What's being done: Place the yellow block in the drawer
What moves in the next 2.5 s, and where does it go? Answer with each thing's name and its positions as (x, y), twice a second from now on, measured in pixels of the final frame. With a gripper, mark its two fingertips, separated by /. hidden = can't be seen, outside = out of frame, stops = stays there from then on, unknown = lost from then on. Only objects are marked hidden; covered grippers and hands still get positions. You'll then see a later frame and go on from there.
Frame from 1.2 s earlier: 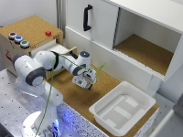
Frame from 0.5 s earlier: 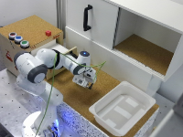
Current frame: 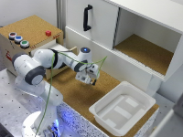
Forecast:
yellow block: hidden hidden (68, 50) (60, 45) (58, 47) (60, 49)
gripper: (90, 78)/(86, 77) (84, 58)/(80, 58) (70, 48)/(67, 49) (63, 43)/(60, 45) (60, 44)/(58, 46) (63, 47)/(60, 49)

